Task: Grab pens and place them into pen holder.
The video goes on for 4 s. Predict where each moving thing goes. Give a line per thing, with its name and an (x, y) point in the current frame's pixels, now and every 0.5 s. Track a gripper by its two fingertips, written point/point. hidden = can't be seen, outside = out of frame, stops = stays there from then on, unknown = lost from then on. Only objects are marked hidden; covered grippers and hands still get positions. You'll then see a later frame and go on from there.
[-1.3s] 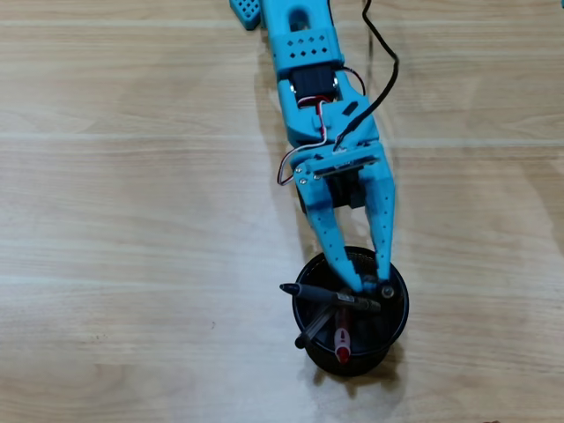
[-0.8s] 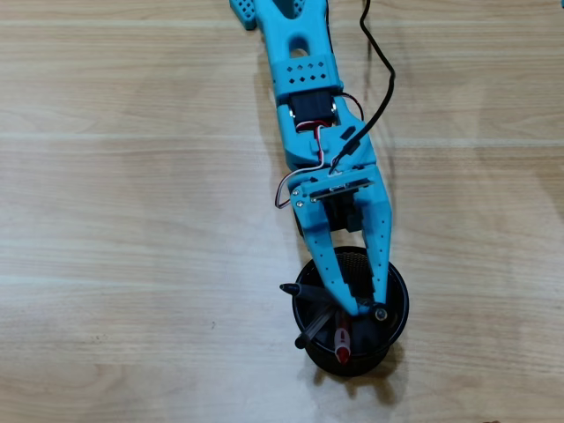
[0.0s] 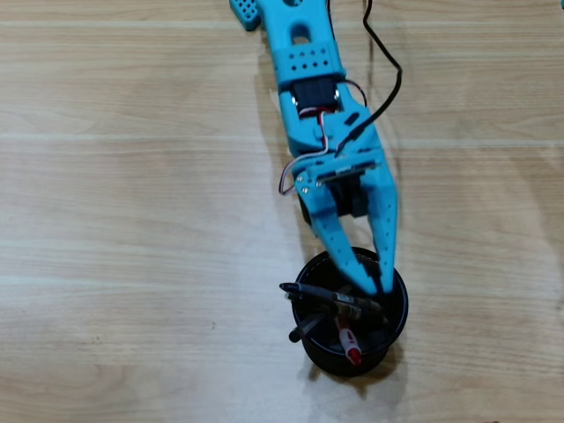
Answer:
blue robot gripper: (373, 293)/(388, 292) (333, 155)/(345, 155) (286, 109)/(295, 111) (270, 100)/(276, 103) (269, 105)/(271, 105) (267, 105)/(269, 104) stops

